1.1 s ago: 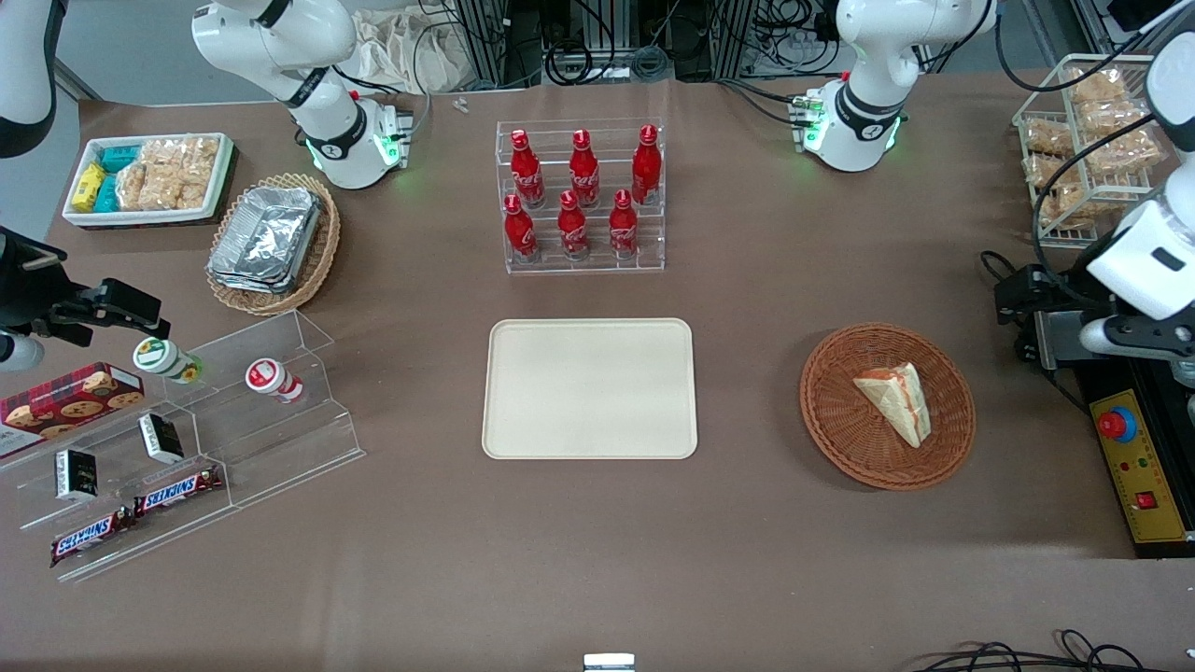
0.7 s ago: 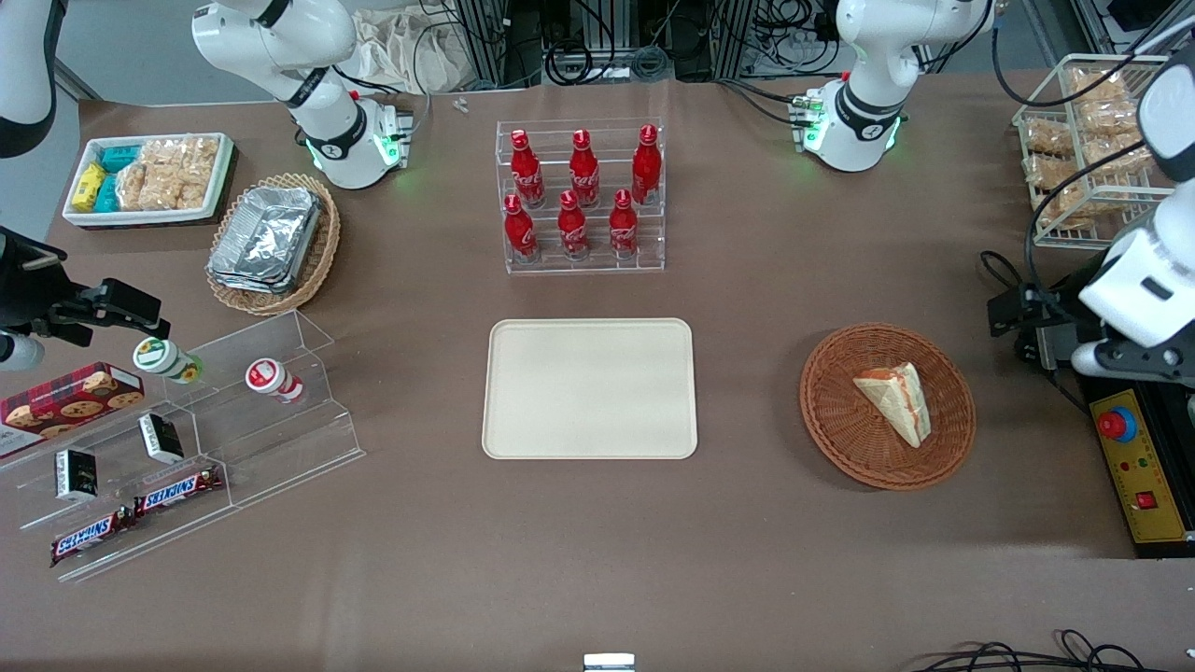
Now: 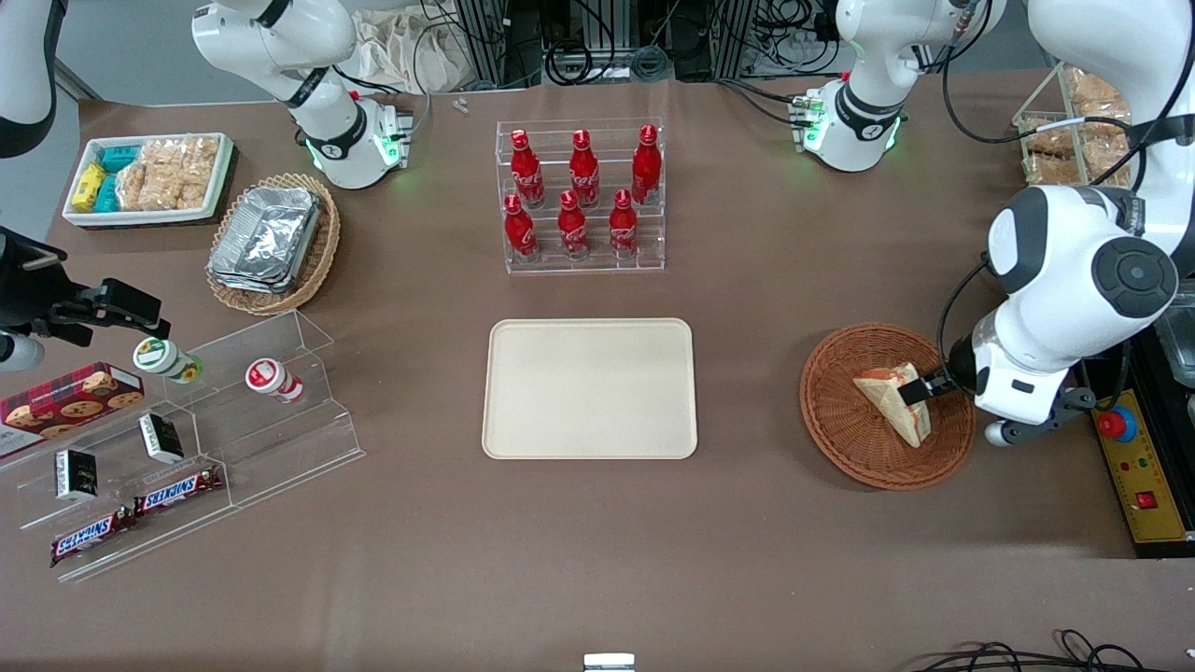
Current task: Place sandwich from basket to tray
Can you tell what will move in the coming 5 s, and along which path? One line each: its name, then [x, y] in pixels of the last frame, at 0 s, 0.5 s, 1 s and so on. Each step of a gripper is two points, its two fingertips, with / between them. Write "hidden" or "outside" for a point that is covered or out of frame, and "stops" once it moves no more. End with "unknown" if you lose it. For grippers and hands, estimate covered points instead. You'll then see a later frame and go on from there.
triangular sandwich: [898, 399] [898, 399] [898, 399] [897, 403] [900, 410] [918, 425] [900, 409] [732, 386] hidden hidden hidden
gripper: [911, 405]/[961, 380] [902, 409]/[939, 378] [893, 404]/[928, 373] [888, 405]/[916, 379] [887, 415]/[898, 403] [925, 431]/[933, 422] [893, 407]/[904, 400] [726, 375]/[738, 372] [665, 376]/[675, 374] [657, 369]/[677, 367] [719, 385]/[775, 376]

